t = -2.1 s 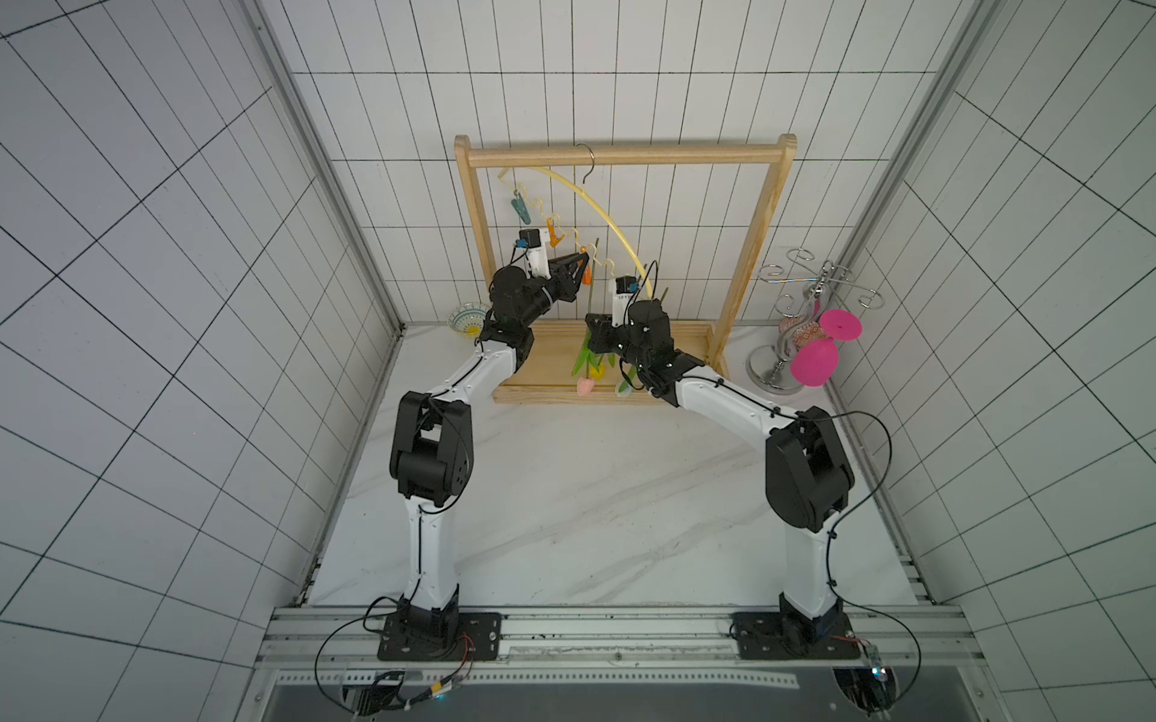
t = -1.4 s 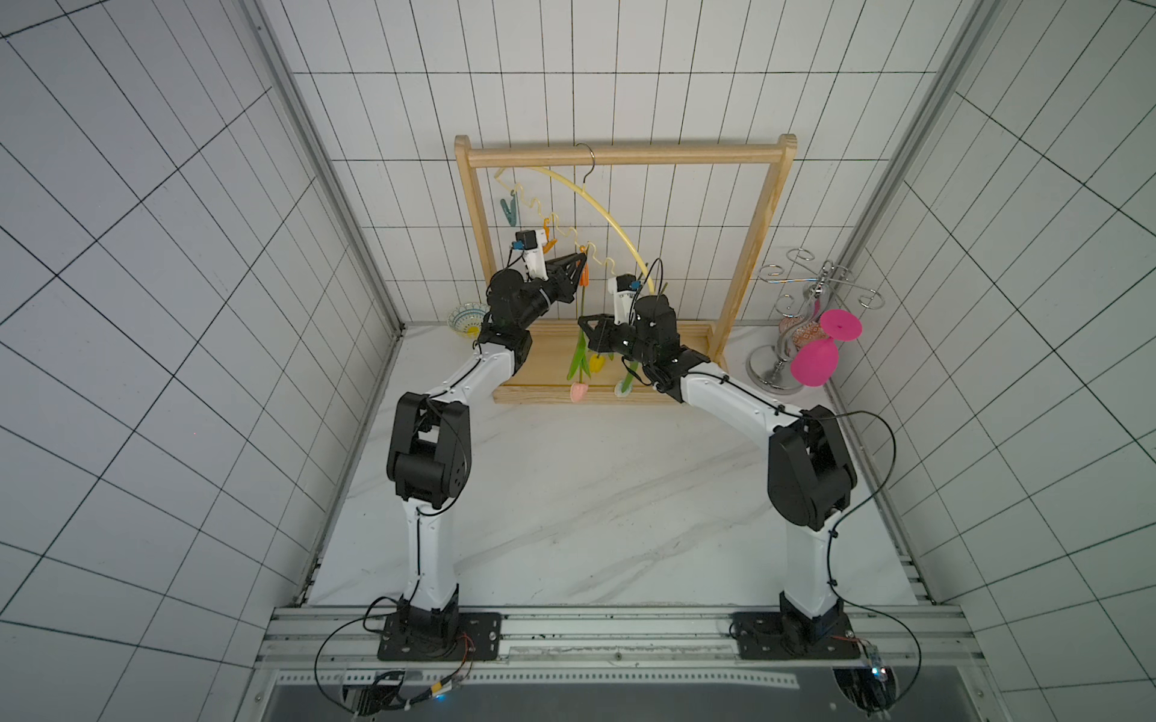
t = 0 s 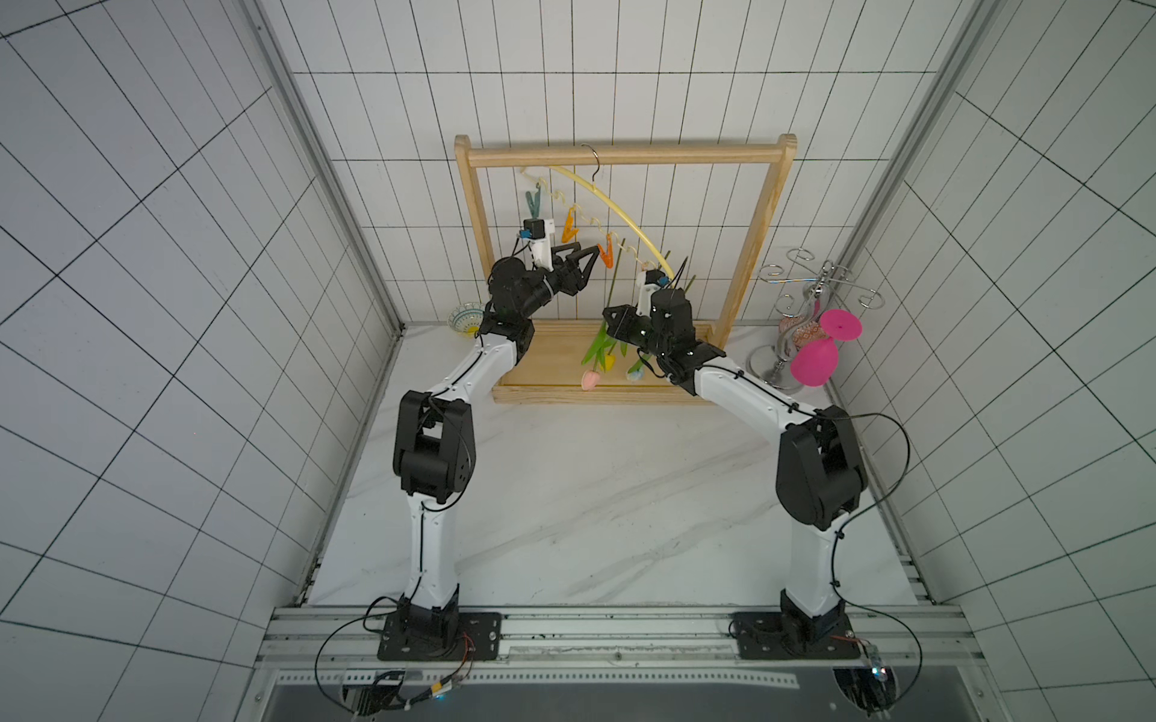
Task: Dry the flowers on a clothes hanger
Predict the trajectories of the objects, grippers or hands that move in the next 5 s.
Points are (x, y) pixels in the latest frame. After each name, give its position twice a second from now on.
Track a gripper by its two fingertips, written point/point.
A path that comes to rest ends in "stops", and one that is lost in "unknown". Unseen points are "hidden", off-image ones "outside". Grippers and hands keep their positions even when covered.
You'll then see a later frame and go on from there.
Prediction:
robot's left gripper: (582, 245)/(599, 250) (596, 251)/(614, 255) (602, 244)/(616, 248) stops

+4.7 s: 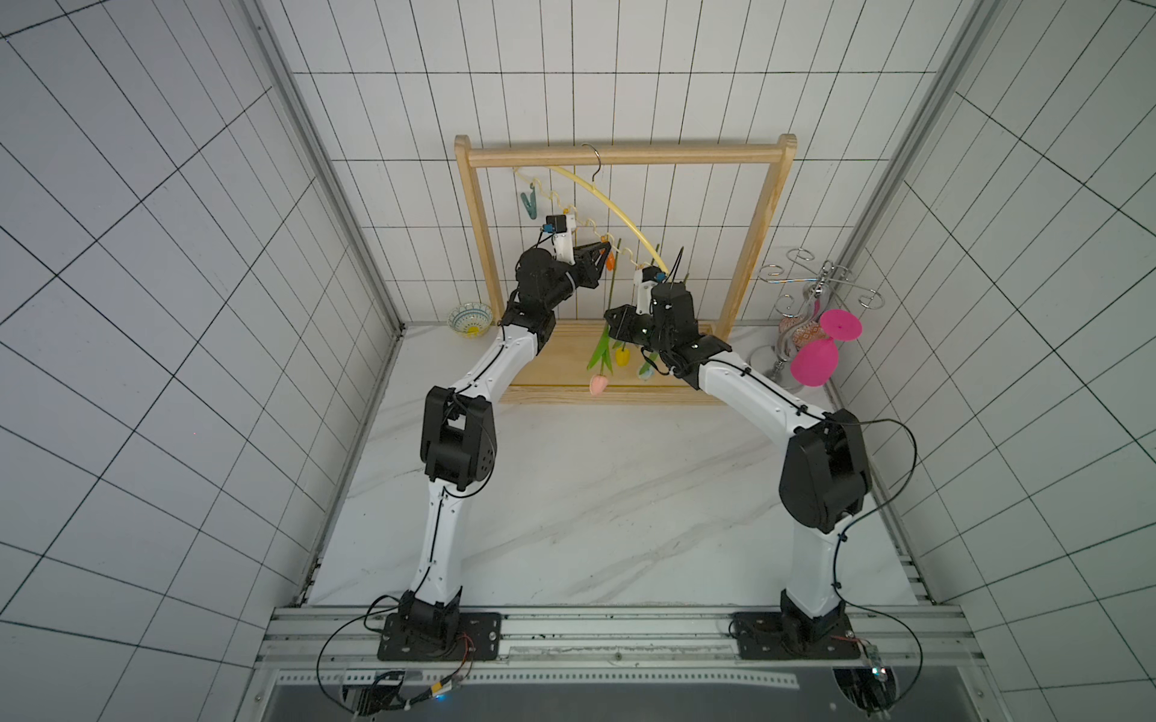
pink tulip: (607, 332) (609, 329) (603, 326) (600, 324) (595, 311) (598, 324) (593, 315) stops
robot's left gripper: (605, 244)/(612, 245) (604, 243)/(611, 244) (602, 243)/(609, 243) (601, 247)/(614, 248) (598, 260)/(614, 262) (591, 274)/(607, 274) (593, 284)/(614, 284) (548, 297)/(588, 295) (472, 382)/(519, 379) (438, 419)/(483, 410) (427, 419)/(470, 407)
robot's right gripper: (608, 313)/(609, 313) (611, 310)/(612, 311) (602, 306)/(603, 306) (601, 304)/(602, 304) (600, 312)/(613, 315) (597, 338)/(611, 337) (609, 368)/(622, 361) (659, 361)/(689, 350) (711, 396)/(754, 389) (757, 413)/(802, 416) (770, 414)/(816, 425)

